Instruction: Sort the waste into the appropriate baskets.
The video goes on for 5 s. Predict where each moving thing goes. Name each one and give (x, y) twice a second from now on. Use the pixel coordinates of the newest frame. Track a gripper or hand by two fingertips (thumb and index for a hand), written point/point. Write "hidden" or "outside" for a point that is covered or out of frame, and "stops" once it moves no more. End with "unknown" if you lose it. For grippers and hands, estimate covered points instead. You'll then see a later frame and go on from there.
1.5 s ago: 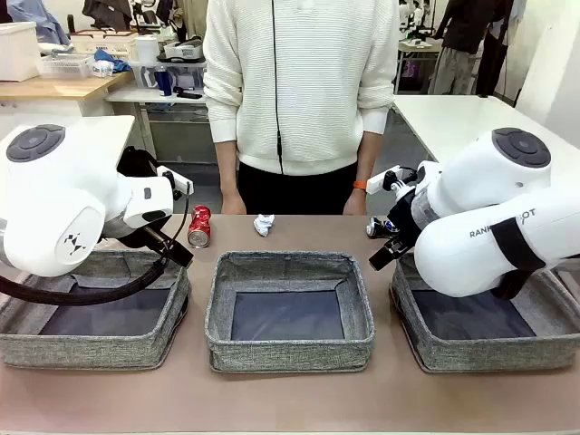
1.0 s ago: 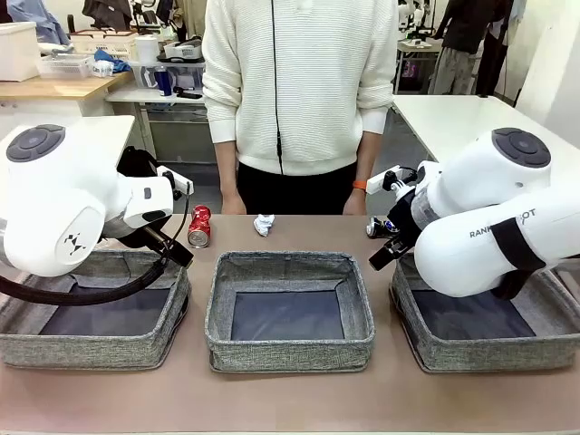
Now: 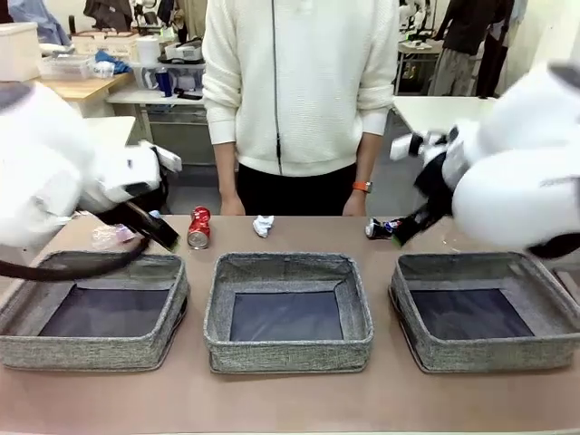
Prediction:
hand on the right: (344, 225)/(351, 237) (344, 224)/(351, 237) (344, 224)/(351, 237) (344, 224)/(350, 236) (343, 218)/(349, 231) (346, 193)/(351, 206) (347, 178)/(375, 195) (349, 175)/(381, 194) stops
robot's left gripper: (176, 250)/(144, 232) (129, 178)/(87, 156) (136, 185)/(106, 178) outside/(12, 182) outside outside outside stops
robot's right gripper: (426, 224)/(394, 243) (503, 173)/(462, 198) (473, 202)/(444, 207) (572, 198)/outside outside outside outside outside (575, 219)/outside (447, 219)/(424, 216) (459, 206)/(444, 225)

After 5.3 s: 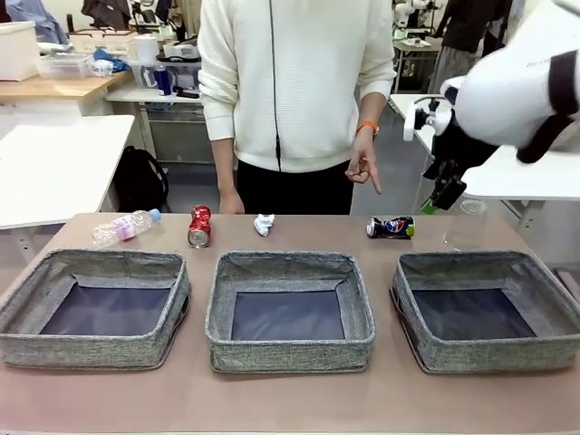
crushed black Pepsi can: (391, 227) (391, 227) (391, 227) (391, 227) (391, 227) (391, 228) (390, 230) (400, 222) (429, 200) (449, 184) (423, 173)
hand on the left: (243, 223)/(235, 236) (244, 223)/(236, 236) (244, 224)/(236, 236) (244, 223)/(236, 236) (243, 222)/(234, 235) (242, 222)/(234, 235) (242, 223)/(234, 236) (240, 224)/(232, 237) (234, 225)/(227, 238) (226, 225)/(218, 238) (213, 225)/(206, 238)
hand on the right: (348, 175)/(380, 194) (348, 175)/(380, 195) (347, 176)/(379, 195) (347, 175)/(377, 195) (345, 175)/(375, 196) (345, 176)/(373, 197) (345, 177)/(373, 197) (343, 185)/(368, 205) (339, 205)/(354, 220) (332, 219)/(340, 232) (322, 219)/(330, 231)
robot's right gripper: (433, 179)/(429, 209) (430, 181)/(427, 212) (424, 200)/(423, 225) (404, 211)/(405, 234) (395, 218)/(396, 240) (396, 222)/(397, 243) (393, 229)/(394, 241) (393, 229)/(394, 238) (407, 217)/(406, 226) (459, 184)/(451, 197) (445, 191)/(437, 203)

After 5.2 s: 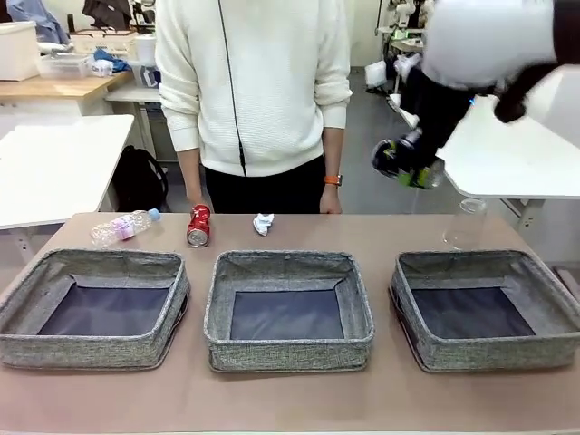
crushed black Pepsi can: (409, 164) (407, 164) (404, 161) (381, 138) (321, 79) (304, 60) (304, 57) stops
hand on the left: (210, 226)/(204, 238) (227, 228)/(220, 241) (243, 230)/(235, 243) (253, 229)/(245, 241) (251, 227)/(241, 239) (240, 227)/(232, 240) (238, 229)/(230, 241) (240, 229)/(232, 242) stops
hand on the right: (321, 219)/(328, 232) (333, 224)/(340, 237) (345, 228)/(351, 240) (356, 229)/(360, 241) (354, 229)/(358, 242) (341, 229)/(345, 241) (338, 226)/(342, 239) (339, 223)/(344, 236) (340, 220)/(346, 233) (351, 194)/(353, 210) (382, 179)/(417, 200)
robot's right gripper: (425, 179)/(413, 189) (423, 176)/(410, 186) (421, 175)/(408, 185) (384, 135)/(369, 143) (335, 88)/(312, 92) (315, 68)/(287, 72) (319, 72)/(292, 77) stops

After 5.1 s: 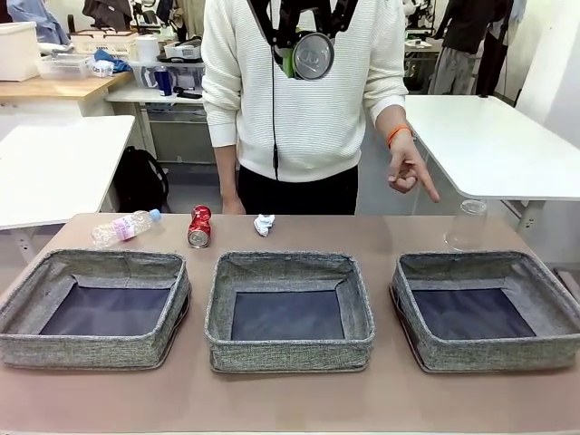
crushed black Pepsi can: (304, 54) (305, 56) (384, 120) (461, 217) (477, 260) (472, 267) (461, 292) (449, 322) stops
hand on the left: (245, 228)/(237, 241) (245, 228)/(237, 241) (245, 228)/(237, 241) (245, 227)/(237, 240) (245, 228)/(237, 240) (243, 228)/(235, 241) (243, 229)/(235, 241) (240, 229)/(232, 242) (225, 230)/(217, 243) (223, 230)/(216, 243) (231, 230)/(223, 242)
hand on the right: (391, 180)/(438, 201) (391, 180)/(437, 204) (391, 180)/(436, 204) (391, 181)/(436, 206) (391, 183)/(437, 208) (391, 184)/(436, 209) (389, 185)/(426, 209) (378, 190)/(403, 213) (344, 214)/(357, 229) (333, 224)/(340, 237) (336, 227)/(342, 239)
robot's right gripper: (319, 69)/(292, 73) (320, 70)/(293, 75) (382, 112)/(358, 118) (480, 228)/(459, 234) (481, 273)/(458, 272) (481, 278)/(453, 275) (484, 278)/(443, 273) (483, 268)/(432, 259) (462, 200)/(435, 155) (458, 164)/(455, 103) (461, 167)/(453, 108)

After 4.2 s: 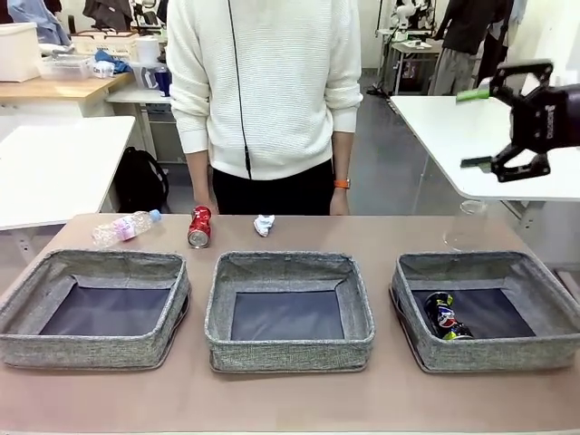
hand on the left: (218, 230)/(211, 243) (226, 230)/(219, 243) (234, 230)/(226, 242) (241, 229)/(233, 242) (245, 217)/(237, 229) (246, 179)/(229, 194) (242, 170)/(211, 191) stops
hand on the right: (331, 223)/(338, 236) (334, 225)/(341, 238) (337, 227)/(343, 240) stops
robot's left gripper: outside outside outside outside outside outside outside (95, 201)/(65, 220) (194, 204)/(154, 215) (191, 207)/(152, 220) (210, 215)/(174, 223)

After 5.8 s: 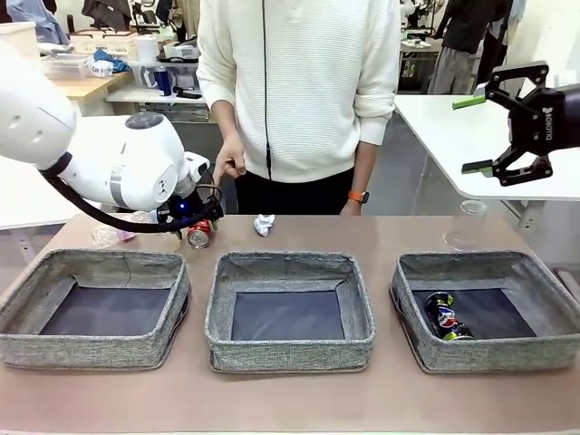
crushed red cola can: (199, 227) (198, 226) (197, 225) (194, 225) (179, 217) (136, 205) (102, 203) (118, 204) (190, 91) (249, 42) (285, 13)
hand on the left: (243, 173)/(213, 191) (242, 173)/(212, 192) (241, 174)/(212, 193) (239, 174)/(210, 195) (233, 180)/(211, 201) (223, 205)/(213, 220) (218, 229)/(210, 242) stops
hand on the right: (339, 230)/(344, 242) (339, 230)/(344, 242) (338, 230)/(344, 242) (337, 230)/(343, 242) (331, 230)/(336, 242) (322, 229)/(327, 241) (317, 228)/(323, 240) (320, 228)/(325, 241) (314, 227)/(320, 239) stops
robot's left gripper: (214, 226)/(181, 234) (214, 231)/(183, 238) (209, 231)/(187, 236) (198, 237)/(192, 238) (188, 237)/(188, 237) (144, 218)/(144, 218) (113, 228)/(113, 228) (131, 228)/(131, 228) (198, 133)/(198, 133) (257, 54)/(257, 54) (296, 73)/(296, 73)

